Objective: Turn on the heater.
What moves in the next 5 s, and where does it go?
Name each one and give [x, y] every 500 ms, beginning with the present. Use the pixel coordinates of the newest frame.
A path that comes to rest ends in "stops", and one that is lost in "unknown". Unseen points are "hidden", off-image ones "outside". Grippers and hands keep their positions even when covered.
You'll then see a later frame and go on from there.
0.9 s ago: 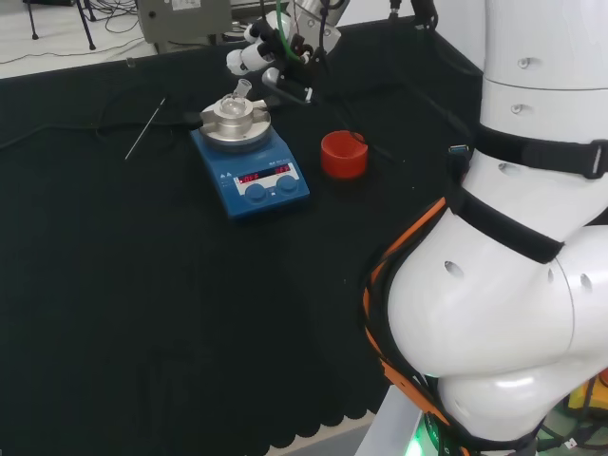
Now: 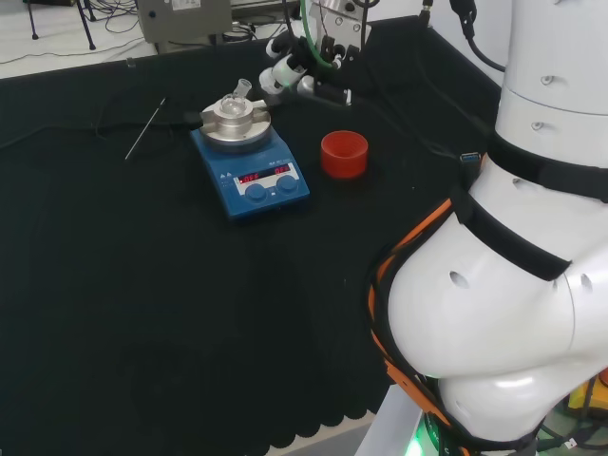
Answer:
robot's hand: [268, 84] [294, 117] [295, 148] [288, 157] [283, 172] [278, 181] [274, 189] [270, 193] stops

